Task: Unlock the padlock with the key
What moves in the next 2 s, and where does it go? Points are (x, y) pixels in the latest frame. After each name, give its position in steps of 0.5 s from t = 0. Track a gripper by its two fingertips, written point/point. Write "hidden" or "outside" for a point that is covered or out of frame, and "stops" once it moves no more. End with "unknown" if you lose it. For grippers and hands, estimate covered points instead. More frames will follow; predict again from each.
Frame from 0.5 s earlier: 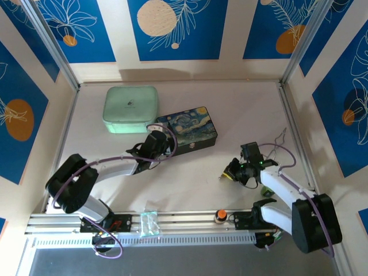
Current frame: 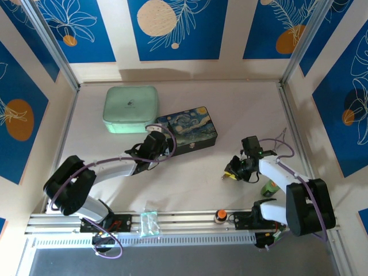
robot's left gripper: (156, 142)/(171, 141) (156, 142)/(171, 141) (147, 142)/(164, 142) (121, 133)/(143, 136) (101, 139)/(121, 138)
robot's right gripper: (227, 172)/(230, 174) (230, 169)/(234, 171) (227, 152)/(240, 155) (240, 128)/(259, 132) (244, 134)/(260, 137)

